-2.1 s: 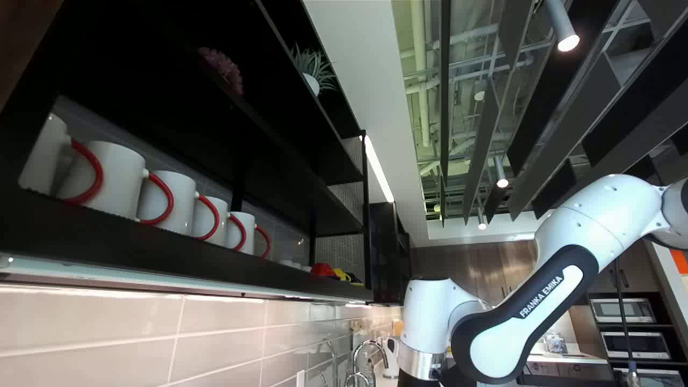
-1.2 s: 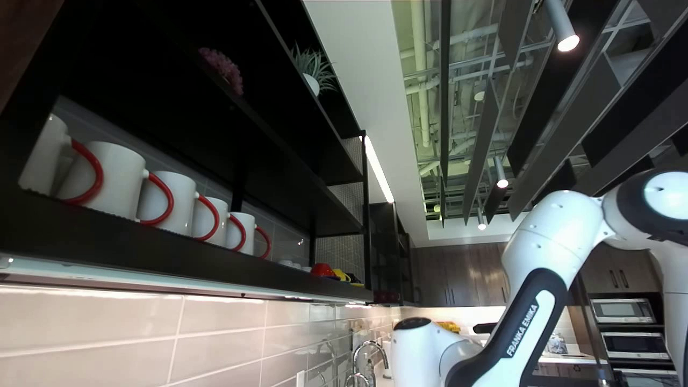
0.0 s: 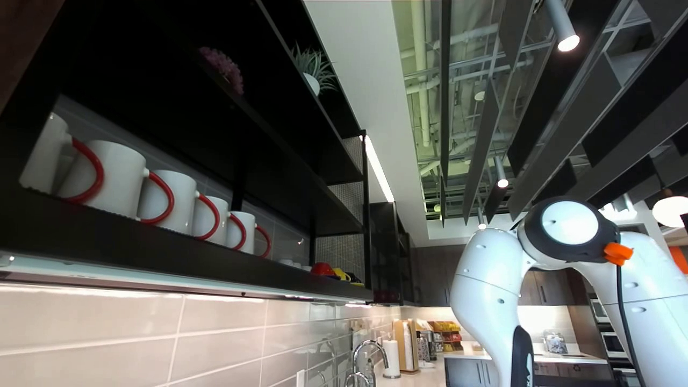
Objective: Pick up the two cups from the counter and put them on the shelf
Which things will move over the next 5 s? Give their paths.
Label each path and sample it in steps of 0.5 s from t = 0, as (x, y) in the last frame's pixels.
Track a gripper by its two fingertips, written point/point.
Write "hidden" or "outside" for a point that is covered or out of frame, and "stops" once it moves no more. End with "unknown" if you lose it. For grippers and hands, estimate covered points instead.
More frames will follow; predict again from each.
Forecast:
patterned paper cup: hidden hidden hidden hidden hidden hidden (363, 379) (361, 365) (360, 335) (355, 291) (345, 259)
gripper: outside outside outside outside outside outside outside (370, 350)/(368, 350) (371, 334)/(370, 334) (366, 282)/(365, 282) (359, 255)/(357, 255)

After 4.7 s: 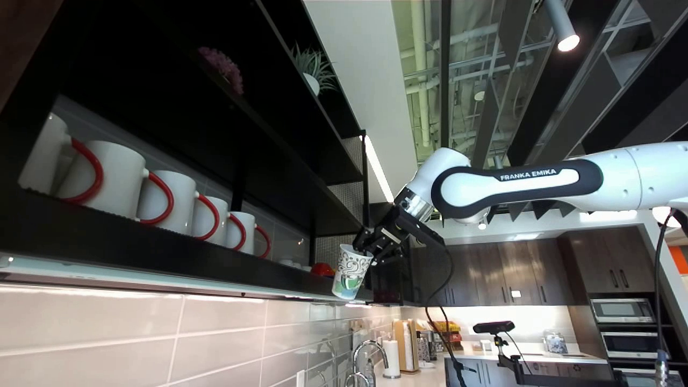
patterned paper cup: (350, 271) (340, 249) (318, 243) (300, 243) (294, 244) (291, 246) stops
gripper: (362, 268)/(361, 267) (353, 246)/(351, 245) (330, 241)/(329, 241) (310, 243)/(309, 242) (306, 243)/(304, 243) (305, 246)/(302, 245) (311, 246)/(295, 237) (321, 237)/(295, 221) (338, 234)/(312, 219) (363, 240)/(338, 227) (397, 287)/(370, 278)

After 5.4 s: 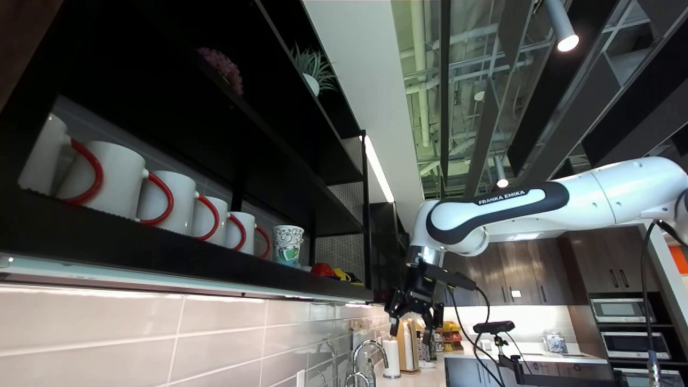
gripper: (425, 342)/(395, 335) outside outside outside outside outside outside outside outside outside outside

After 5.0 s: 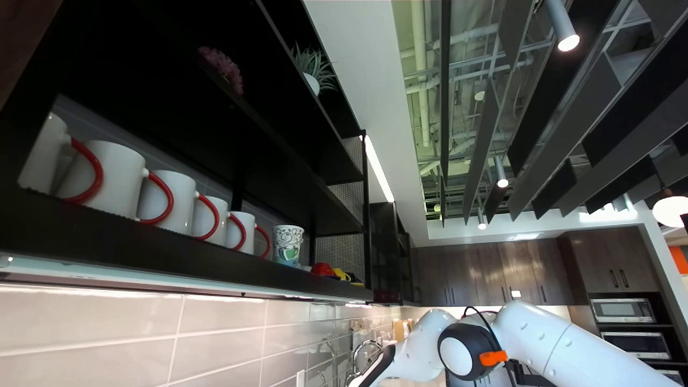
patterned paper cup: hidden hidden hidden hidden hidden (375, 357) (366, 330) (359, 307) (356, 294) (352, 282) (349, 269)
gripper: outside outside outside outside outside (396, 377)/(376, 366) (379, 333)/(363, 321) (371, 309)/(357, 296) (373, 299)/(360, 287) (357, 293)/(345, 281) (354, 283)/(342, 272)

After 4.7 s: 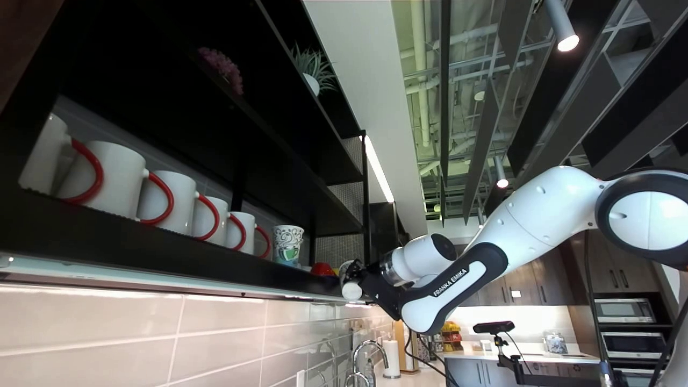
patterned paper cup: (351, 279) (348, 263) (348, 247) (339, 249) (332, 249) (326, 248) (320, 248) (320, 250) (316, 251) (309, 252) (303, 252)
gripper: (357, 293)/(344, 281) (353, 276)/(341, 266) (355, 259)/(343, 253) (346, 263)/(333, 259) (338, 260)/(326, 256) (331, 261)/(319, 257) (327, 259)/(315, 255) (327, 262)/(315, 258) (322, 265)/(311, 261) (315, 268)/(303, 264) (308, 265)/(296, 262)

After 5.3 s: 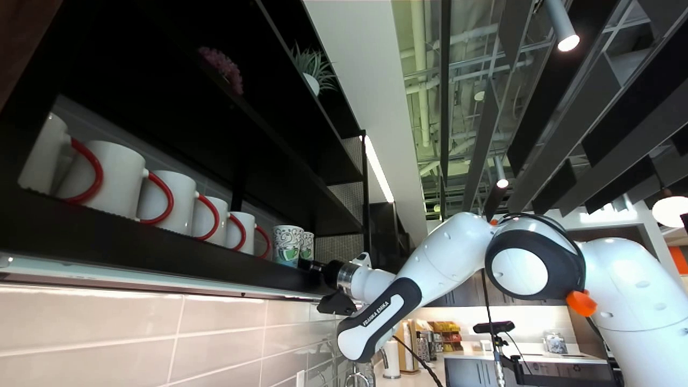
gripper: (308, 265)/(295, 262) (311, 266)/(294, 262) (312, 266)/(294, 262) (315, 265)/(296, 259) (322, 261)/(304, 255) (329, 262)/(311, 256) (331, 262)/(313, 255) (339, 251)/(321, 241) (361, 241)/(344, 227) (369, 246)/(352, 228) (379, 242)/(366, 218)

